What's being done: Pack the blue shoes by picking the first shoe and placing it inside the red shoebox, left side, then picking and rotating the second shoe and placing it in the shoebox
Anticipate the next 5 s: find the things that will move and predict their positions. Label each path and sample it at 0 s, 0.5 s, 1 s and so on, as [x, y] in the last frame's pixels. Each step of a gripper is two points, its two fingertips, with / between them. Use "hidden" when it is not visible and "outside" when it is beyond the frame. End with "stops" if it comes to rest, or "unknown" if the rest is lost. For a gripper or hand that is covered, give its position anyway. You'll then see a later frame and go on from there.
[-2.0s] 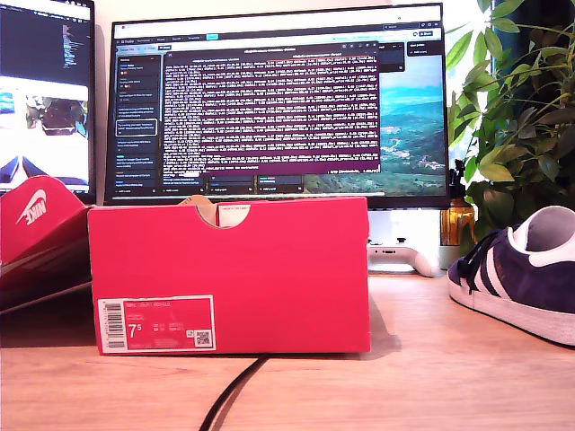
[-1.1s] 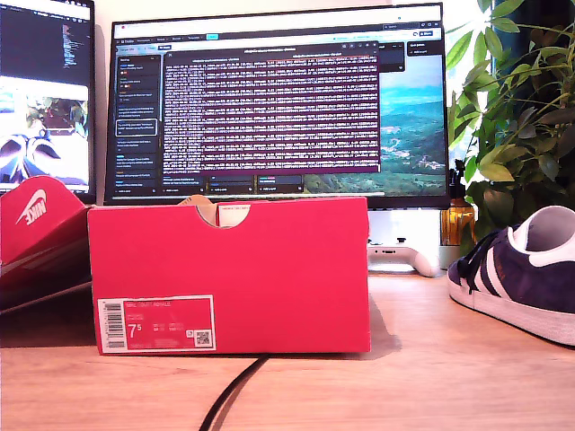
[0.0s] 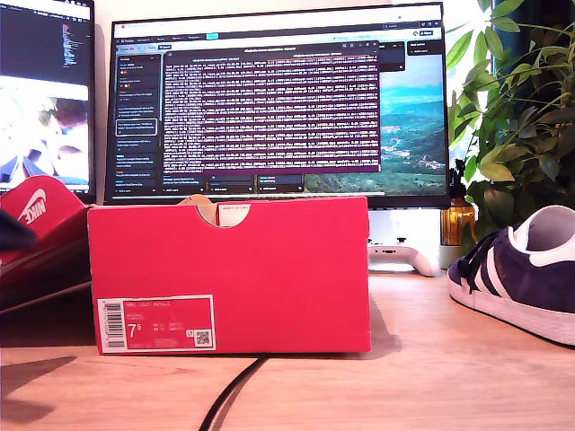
blue sneaker with white stripes: [526, 274] [526, 274] [526, 274] [526, 274] [526, 274] [528, 276] [470, 180] [370, 106] [289, 108] [243, 180] [236, 231]
red shoebox: [202, 272] [202, 272] [206, 272] [207, 272] [208, 272] [208, 272] [208, 272] [208, 272] [207, 263] [214, 263] [215, 266]
left gripper: [36, 240]/[27, 235] [72, 251]/[63, 246] [99, 267]/[93, 260] [106, 264]/[100, 259] [107, 264]/[102, 259] [107, 264]/[102, 259] [107, 265]/[102, 260] [107, 264]/[103, 260] [109, 246]/[105, 244] [113, 244]/[110, 242] [115, 245]/[111, 242]
right gripper: outside outside outside [497, 259]/[564, 247] [514, 295]/[562, 278] [519, 289]/[535, 282] [431, 172]/[448, 167] [337, 95]/[352, 96] [254, 88]/[269, 93] [215, 154]/[230, 161] [207, 200]/[222, 205]

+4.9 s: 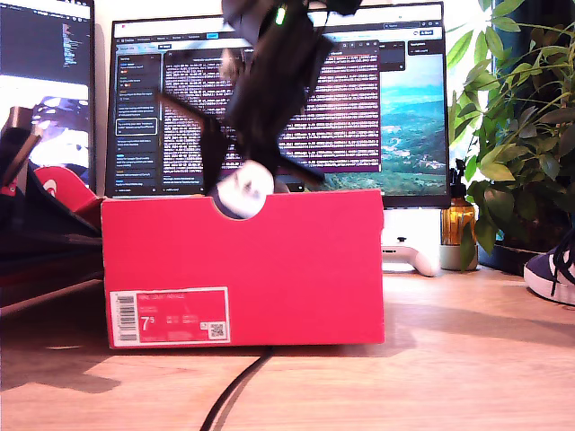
blue sneaker with white stripes: [236, 227] [234, 245] [221, 269] [221, 273] stops
left gripper: [114, 245]/[111, 242] [118, 245]/[114, 242] [116, 250]/[111, 246] [103, 277]/[95, 268] [90, 313]/[82, 304] [79, 338]/[72, 329] [77, 342]/[70, 333] stops
right gripper: [207, 198]/[222, 203] [208, 208]/[223, 214] [189, 205]/[226, 219] [243, 207]/[287, 215] [273, 154]/[312, 171] [349, 168]/[389, 176] [431, 173]/[470, 172] [492, 120]/[539, 112] [561, 122]/[571, 113] [573, 156]/[573, 148] [573, 193]/[573, 187]

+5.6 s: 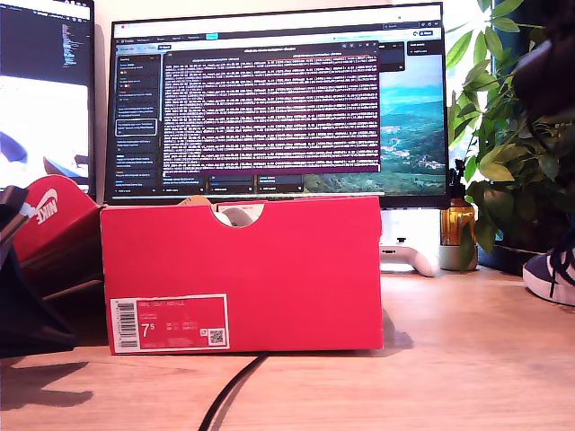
blue sneaker with white stripes: [559, 271] [542, 264] [505, 233] [463, 152] [420, 61] [319, 22] [321, 52] [315, 131] [317, 172] [320, 203] [318, 239]
left gripper: [76, 343]/[69, 334] [76, 343]/[69, 334] [76, 343]/[69, 334] [76, 346]/[69, 337] [75, 349]/[68, 340] [70, 325]/[63, 314] [110, 253]/[104, 249] stops
right gripper: [573, 238]/[573, 233] [573, 245]/[573, 241] [573, 211]/[573, 205] [539, 136]/[542, 130] [494, 54]/[501, 47] [350, 0]/[361, 0] [331, 18]/[340, 22] [328, 93]/[337, 96] [327, 135]/[336, 138] [328, 168]/[337, 171] [317, 190]/[326, 191]

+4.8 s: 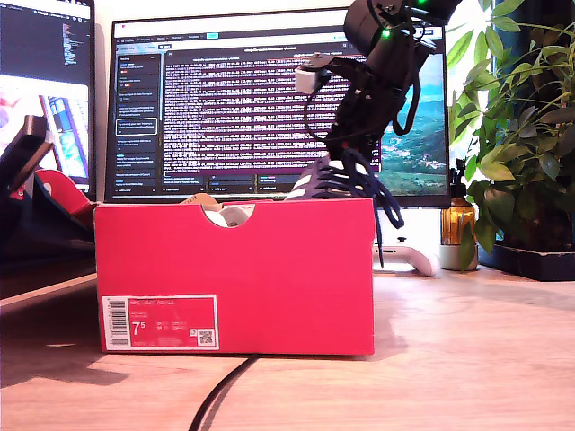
blue sneaker with white stripes: [323, 222] [312, 265] [309, 274] stops
left gripper: [108, 251]/[103, 247] [111, 248]/[106, 244] [105, 261]/[99, 255] [89, 270]/[81, 263] [49, 250]/[41, 243] outside outside outside outside outside outside
right gripper: [328, 189]/[337, 191] [301, 193]/[308, 190] [317, 180]/[324, 171] [342, 164]/[351, 152] [371, 160]/[380, 150] [411, 161]/[420, 151] [428, 163]/[437, 154] [438, 164]/[447, 155] outside outside outside

